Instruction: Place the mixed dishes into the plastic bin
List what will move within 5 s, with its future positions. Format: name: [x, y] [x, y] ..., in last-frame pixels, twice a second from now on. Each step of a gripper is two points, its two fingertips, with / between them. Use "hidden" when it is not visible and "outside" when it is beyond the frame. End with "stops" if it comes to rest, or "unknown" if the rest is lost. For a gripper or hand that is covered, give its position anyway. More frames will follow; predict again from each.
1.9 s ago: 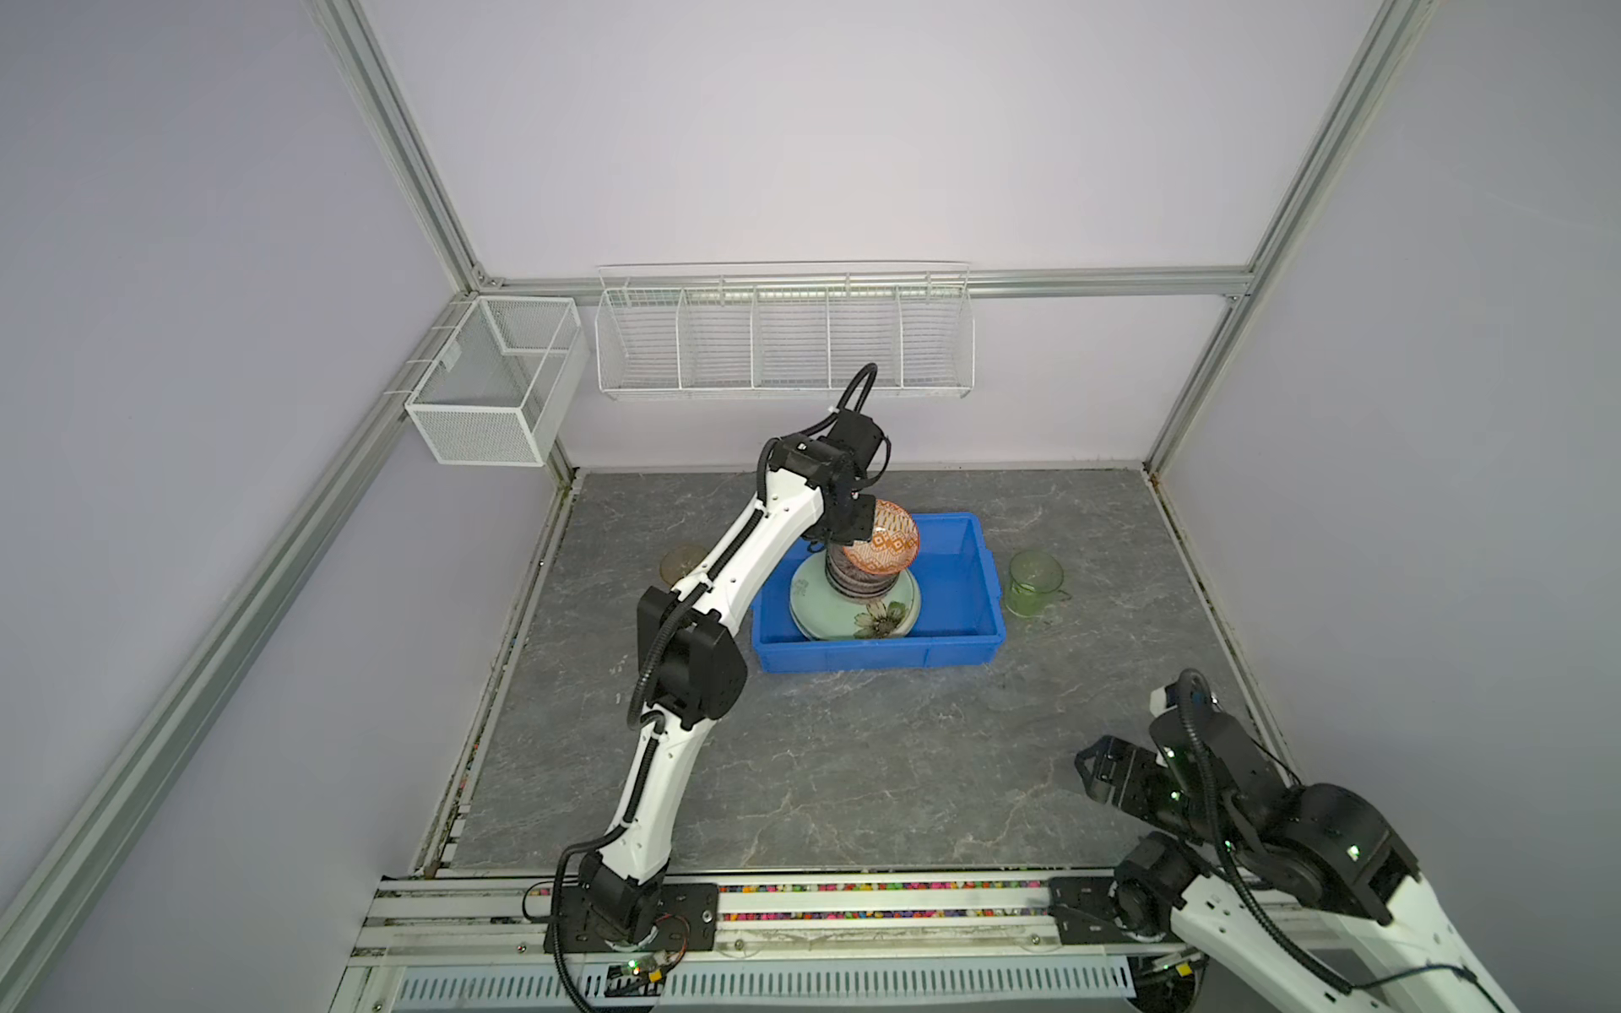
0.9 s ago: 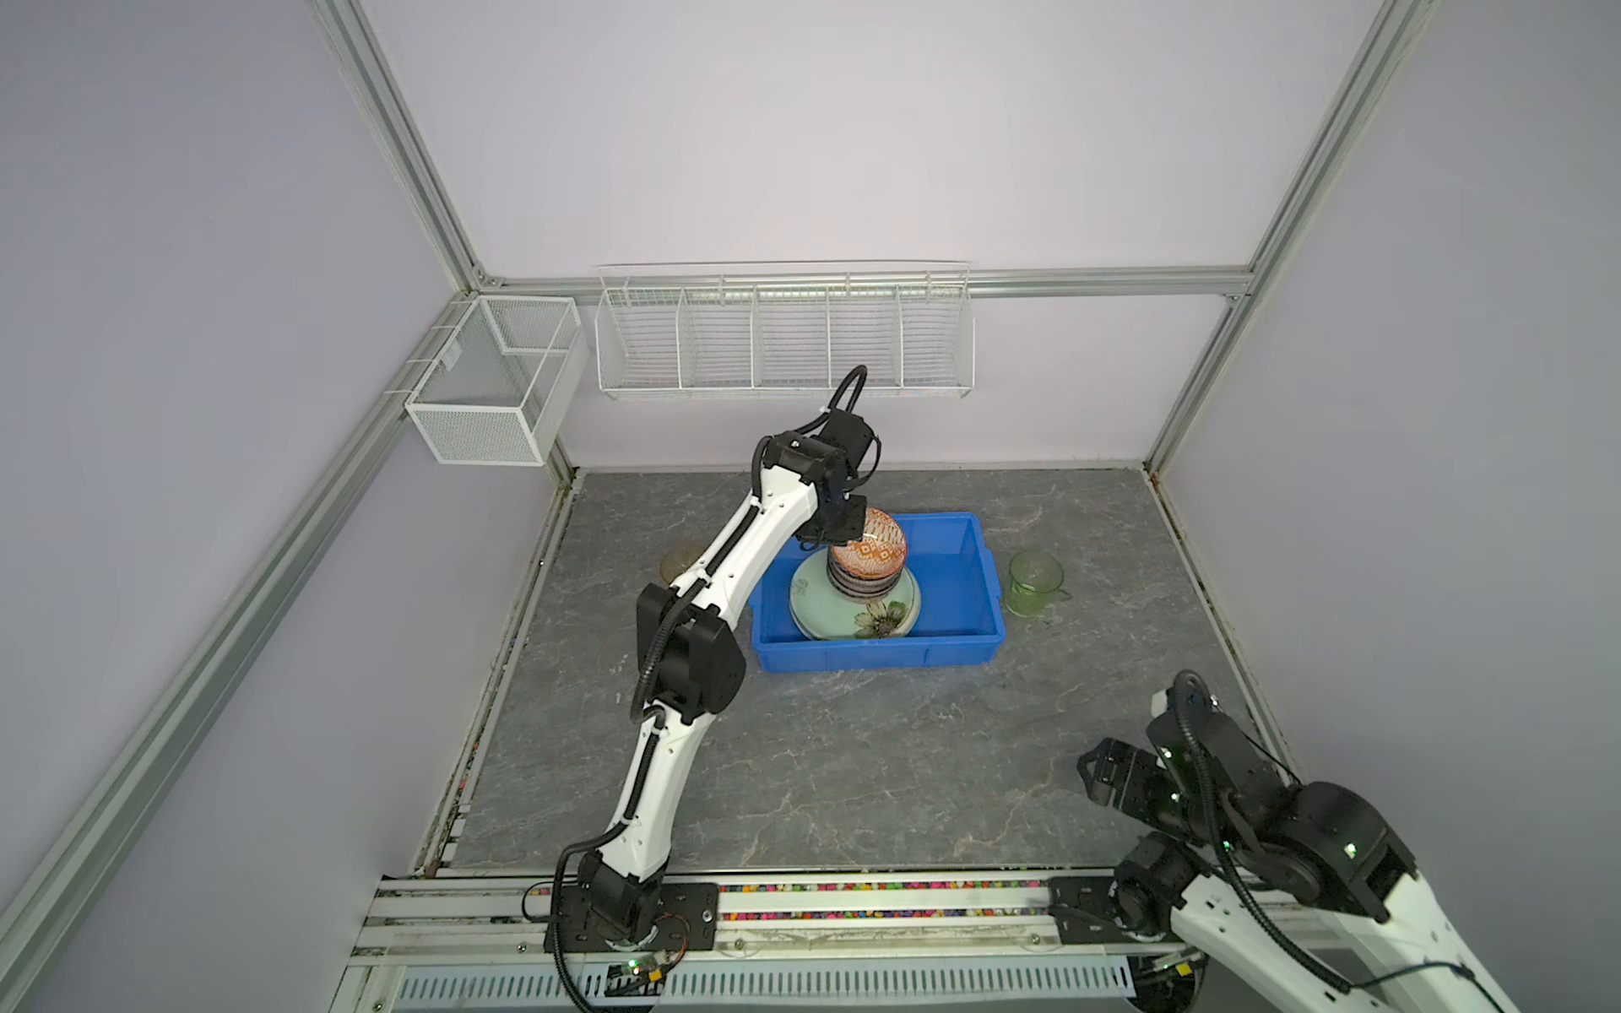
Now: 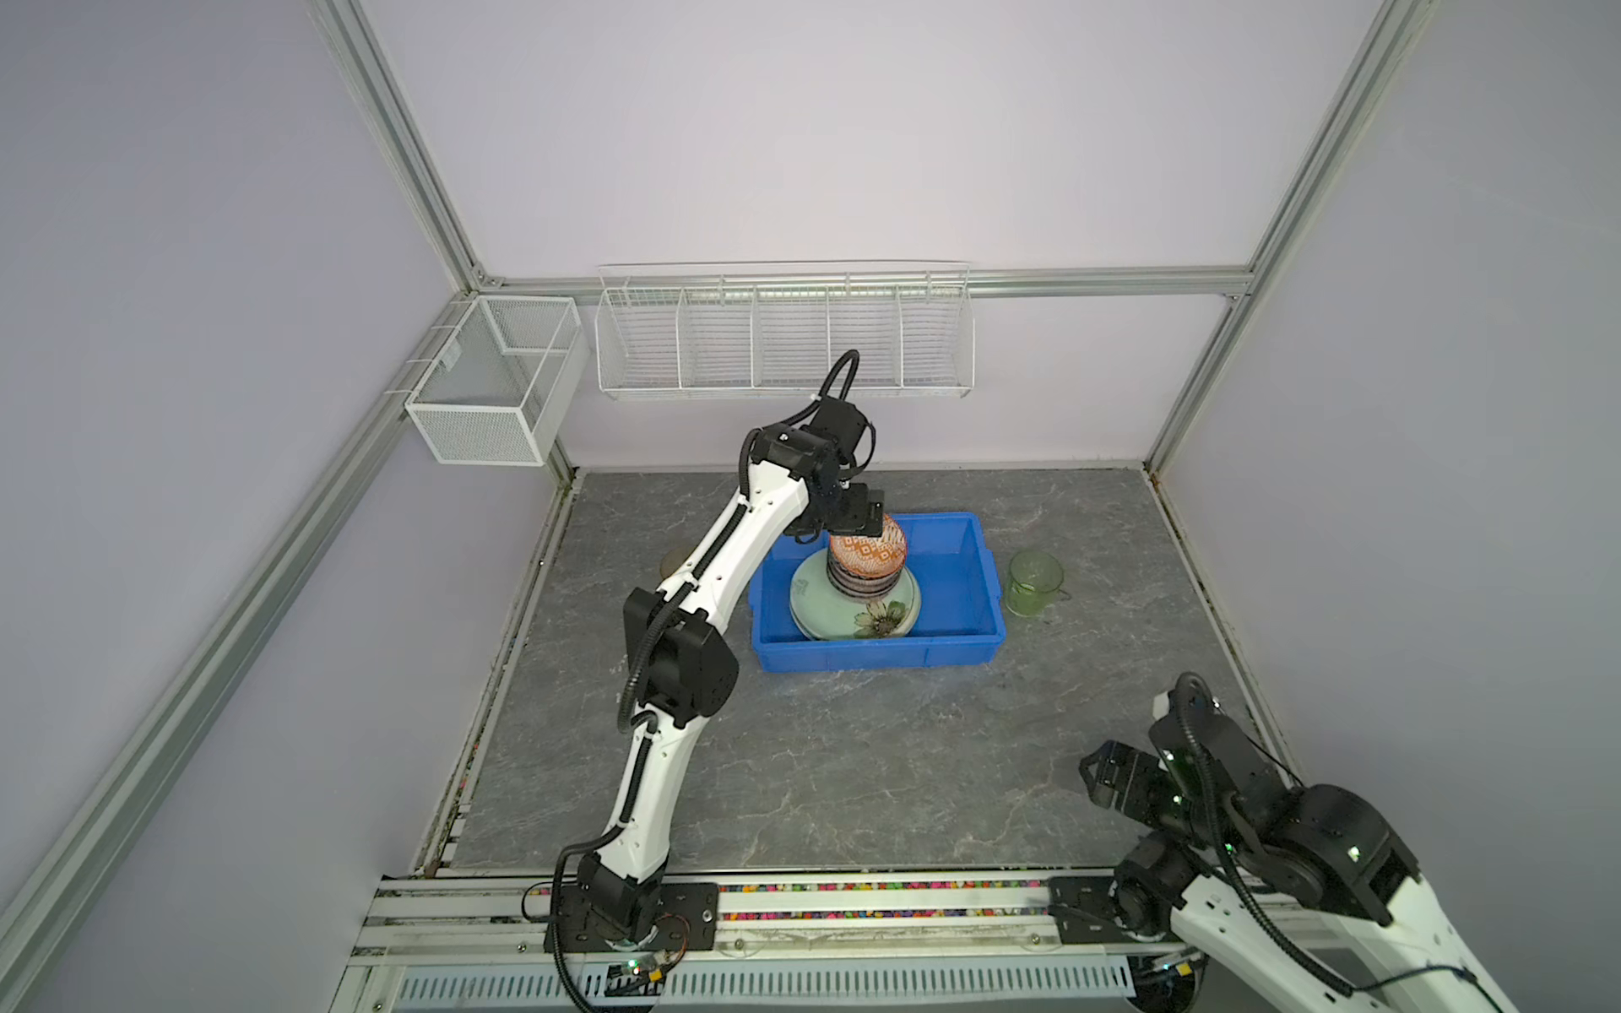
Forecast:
robot's left gripper: [818, 529]/[879, 531] [797, 530]/[862, 530] [727, 553]/[798, 551] [657, 586]/[734, 578] [642, 592]/[718, 590] [620, 586]/[695, 576] [607, 596]/[683, 583] stops
robot's right gripper: [1083, 765]/[1144, 791] [1063, 750]/[1125, 772] [1025, 712]/[1087, 722] [989, 670]/[1049, 668] [990, 618]/[1048, 615] [1022, 601]/[1079, 604] [1034, 586]/[1090, 598] [1036, 575]/[1077, 586] [1042, 576]/[1062, 581] [1051, 582]/[1054, 582] [1070, 550]/[1074, 550]

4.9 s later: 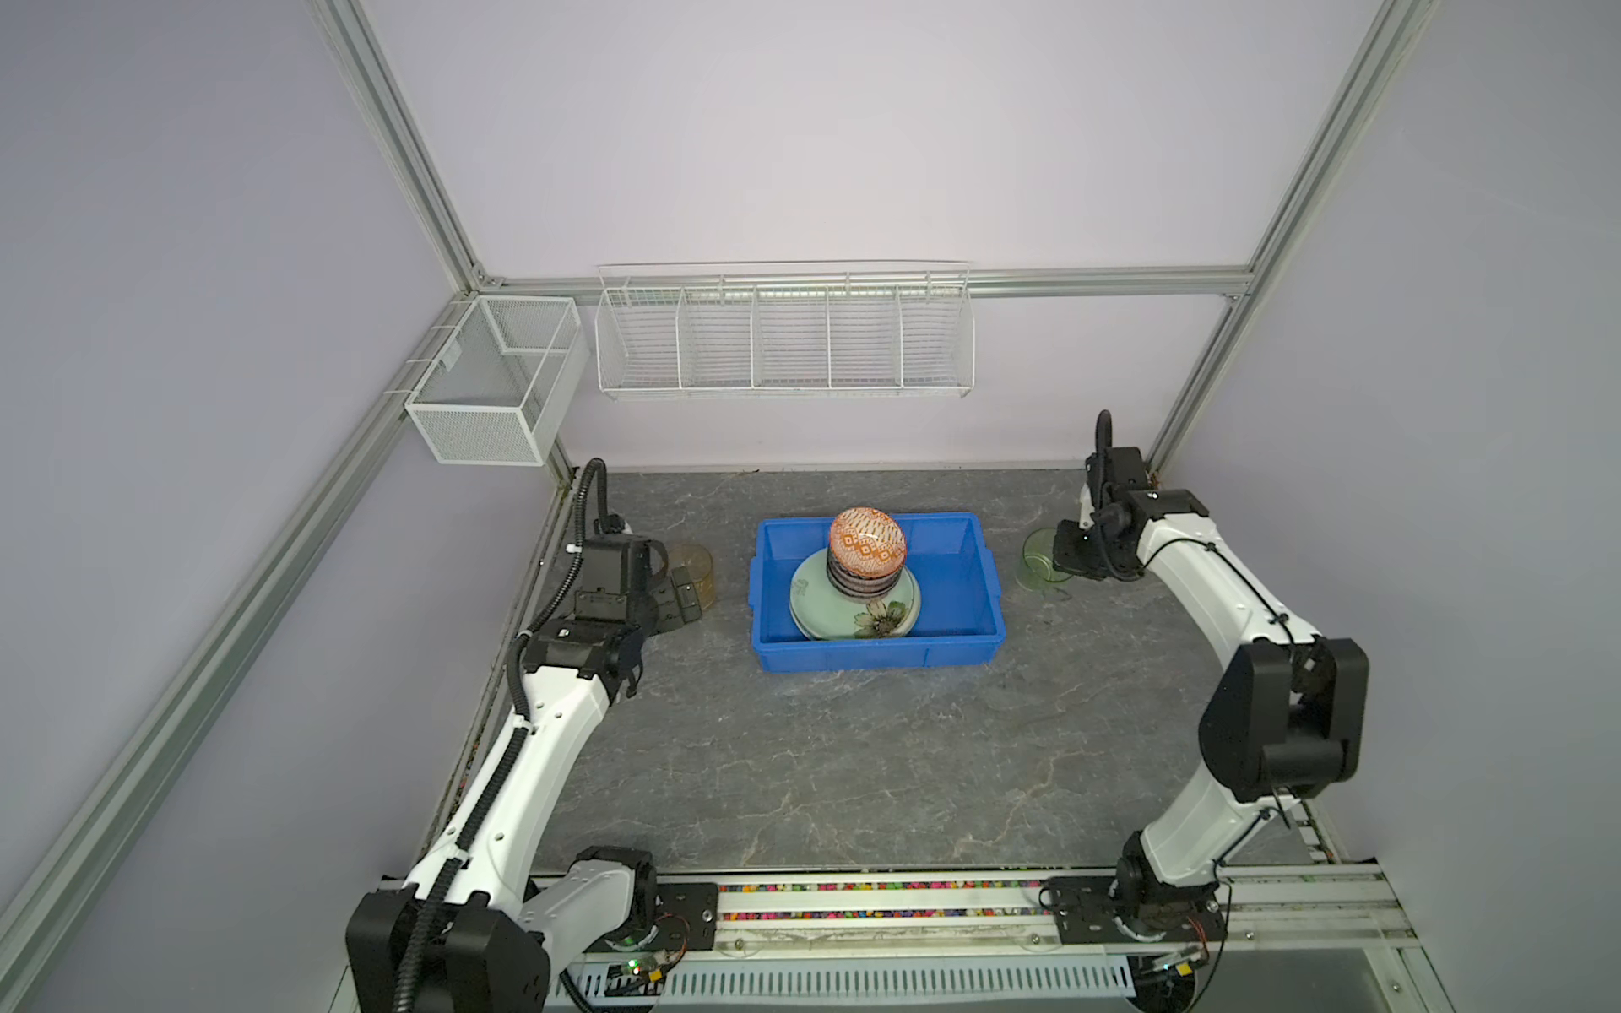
green glass cup: [1049, 557] [1000, 550] [952, 543] [938, 553] stops
robot's left gripper: [613, 605]/[684, 586] [606, 619]/[672, 592] [595, 624]/[663, 594] [582, 626]/[649, 593] [580, 626]/[647, 592] [578, 632]/[645, 598] [596, 597]/[655, 565] [634, 598]/[675, 575] [645, 599]/[677, 581] [657, 589]/[670, 581] [659, 587]/[662, 585]
robot's right gripper: [1068, 563]/[1071, 564] [1018, 529]/[1022, 529] [967, 536]/[970, 536] [962, 549]/[966, 549] [955, 556]/[967, 555] [960, 546]/[982, 545] [973, 556]/[1030, 557] [997, 606]/[1055, 607] [1009, 624]/[1067, 630] stops

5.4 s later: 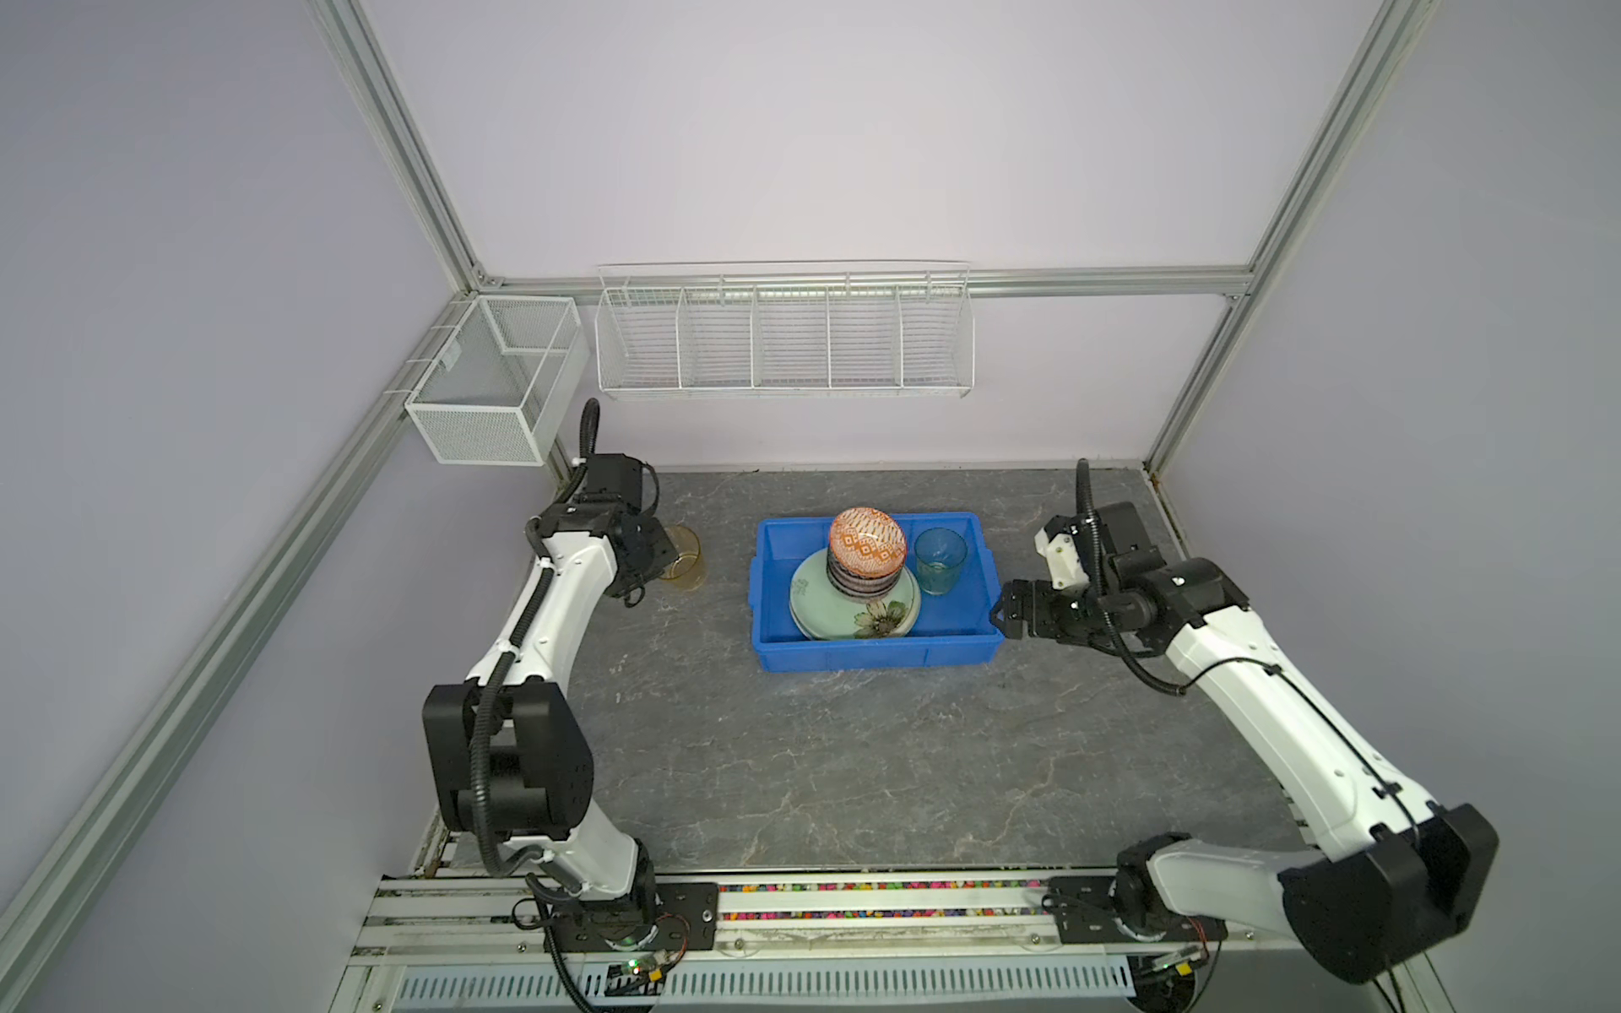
amber glass cup: [676, 557] [749, 577] [822, 596] [868, 612] [870, 615] [869, 615] [865, 618] [871, 612] [892, 593] [921, 561] [945, 526]
robot's left gripper: [650, 570]/[653, 568] [761, 570]/[764, 569] [823, 603]/[826, 603] [826, 606]/[830, 605] [830, 607]/[833, 606] [831, 605]/[834, 604] [831, 603]/[839, 602] [837, 600]/[853, 597] [818, 587]/[855, 580] [735, 538]/[789, 524] [675, 539]/[737, 523]
robot's right gripper: [991, 618]/[1049, 625] [946, 604]/[995, 601] [889, 597]/[936, 587] [871, 586]/[909, 578] [871, 590]/[895, 583] [879, 587]/[885, 585] [884, 592]/[889, 590] [900, 594]/[904, 593] [910, 581]/[913, 580] [959, 564]/[962, 564] [977, 518]/[981, 518]

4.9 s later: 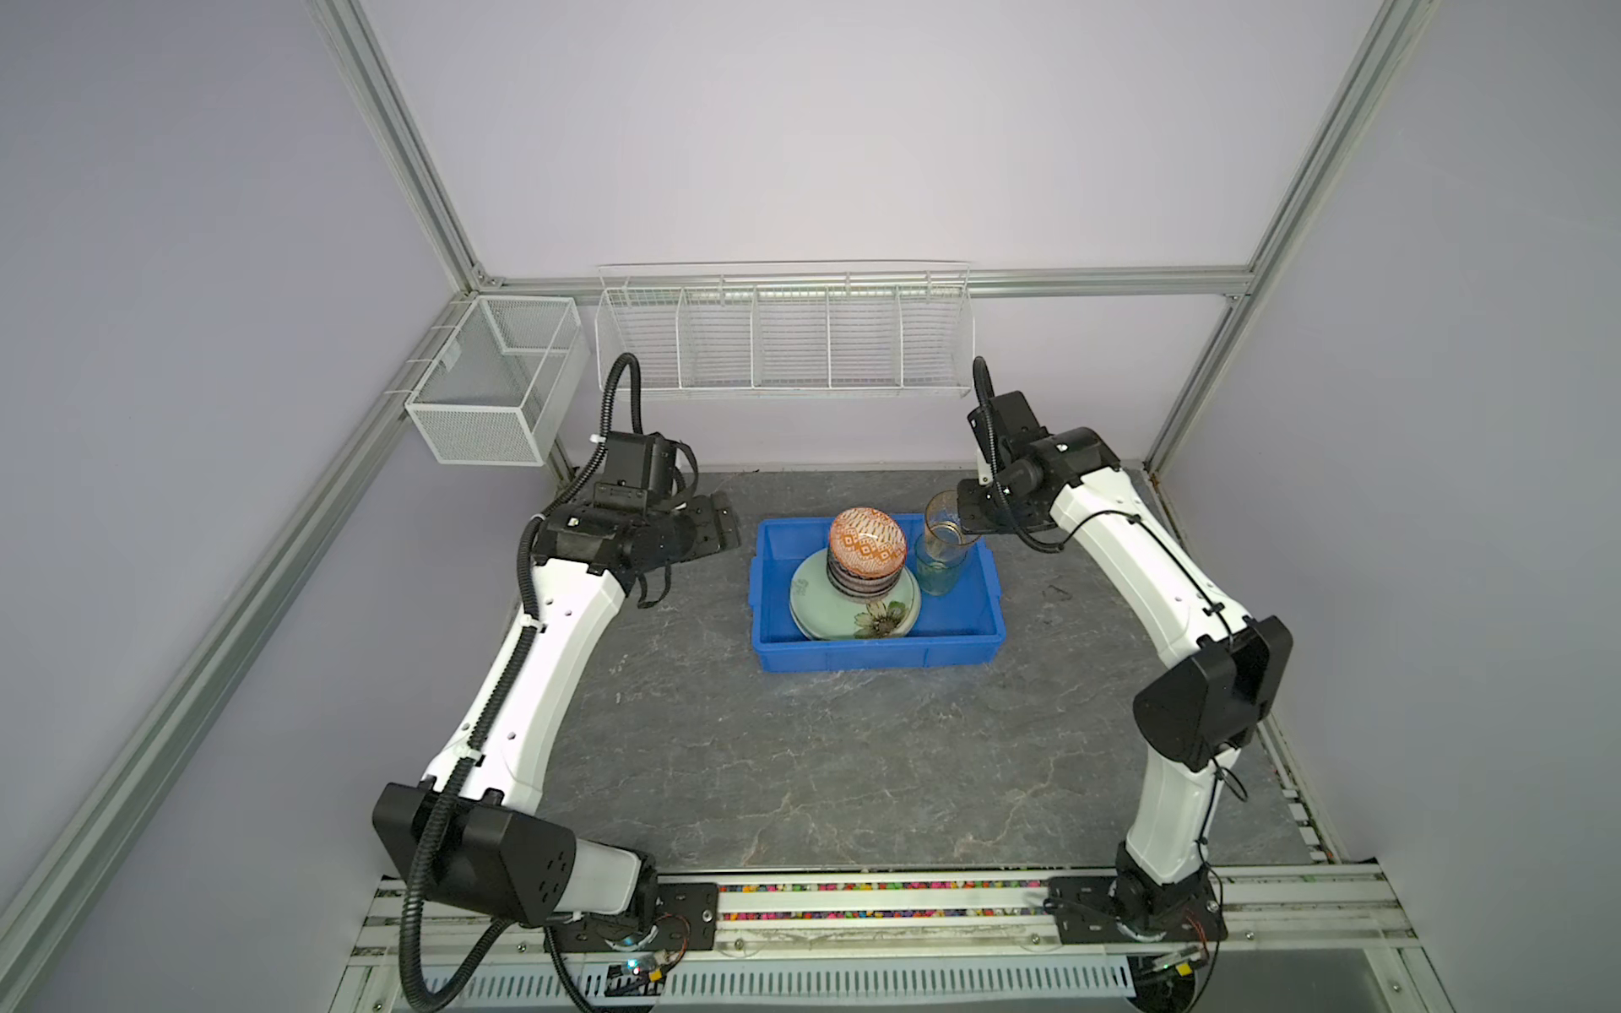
robot's left gripper: [675, 540]/[736, 523] [679, 540]/[737, 525] [670, 542]/[726, 523] [667, 543]/[723, 524] [657, 545]/[714, 524] [629, 551]/[692, 533] [596, 565]/[664, 546] [587, 583]/[658, 568] [596, 606]/[663, 592] stops
robot's right gripper: [978, 519]/[981, 519] [977, 513]/[980, 513] [970, 527]/[973, 527] [969, 543]/[974, 543] [962, 537]/[987, 537] [973, 519]/[1029, 520] [999, 572]/[1057, 571] [1019, 593]/[1078, 587] [1047, 612]/[1105, 610] [1068, 611]/[1124, 613] [1049, 608]/[1101, 607]

